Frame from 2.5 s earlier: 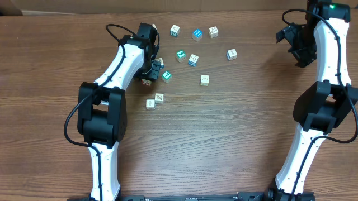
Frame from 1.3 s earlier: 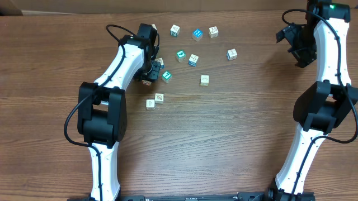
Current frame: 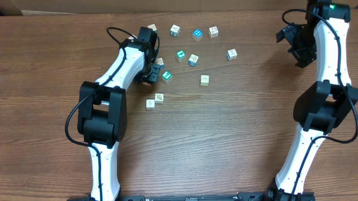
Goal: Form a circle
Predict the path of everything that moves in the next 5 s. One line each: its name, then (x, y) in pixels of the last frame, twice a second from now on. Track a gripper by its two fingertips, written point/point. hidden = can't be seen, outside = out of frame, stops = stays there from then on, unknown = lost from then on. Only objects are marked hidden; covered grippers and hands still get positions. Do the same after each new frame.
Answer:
robot's left gripper: (143, 76)/(150, 77) (141, 69)/(147, 70) (147, 73)/(153, 74) (179, 90)/(185, 91) (189, 114)/(195, 116) (189, 125)/(194, 127) (192, 125)/(197, 127) (194, 127)/(198, 130) (194, 128)/(198, 130) (190, 131)/(194, 133) (181, 116)/(186, 117)

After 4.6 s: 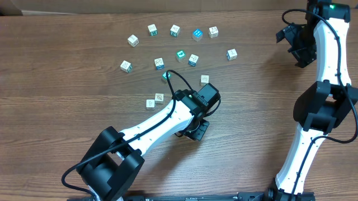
robot's left gripper: (189, 131)/(193, 133) (182, 114)/(186, 115) (178, 110)/(183, 111) (174, 108)/(179, 109) (173, 110)/(178, 110) (173, 110)/(178, 110) (173, 112)/(178, 112) (174, 114)/(178, 115) stops

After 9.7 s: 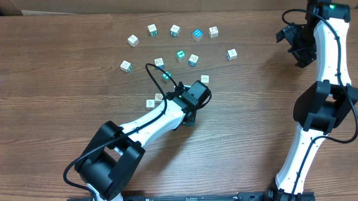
robot's left gripper: (172, 113)/(184, 115) (170, 112)/(185, 115) (176, 104)/(188, 107) (175, 109)/(186, 112) (171, 116)/(183, 119) (173, 115)/(183, 118) (173, 116)/(183, 118) (174, 116)/(181, 118) (172, 115)/(178, 116) (168, 112)/(174, 114) (168, 112)/(174, 114)

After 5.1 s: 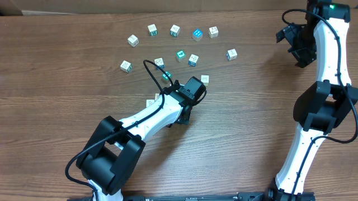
robot's left gripper: (168, 112)/(174, 114) (168, 112)/(174, 114) (168, 109)/(173, 110) (165, 107)/(170, 108) (163, 107)/(169, 107) (165, 109)/(171, 109) (164, 108)/(170, 108) (164, 109)/(170, 109) (164, 109)/(170, 109) stops

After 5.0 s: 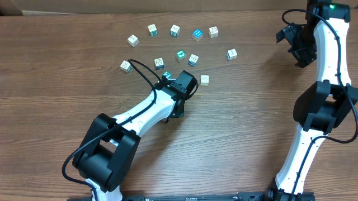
robot's left gripper: (161, 108)/(169, 108) (162, 108)/(168, 108) (162, 108)/(168, 108) (162, 107)/(168, 107) (156, 107)/(172, 107) (158, 95)/(175, 95) (143, 48)/(162, 44) (108, 34)/(132, 27) (116, 52)/(140, 48) (115, 63)/(136, 59) (116, 59)/(130, 54)

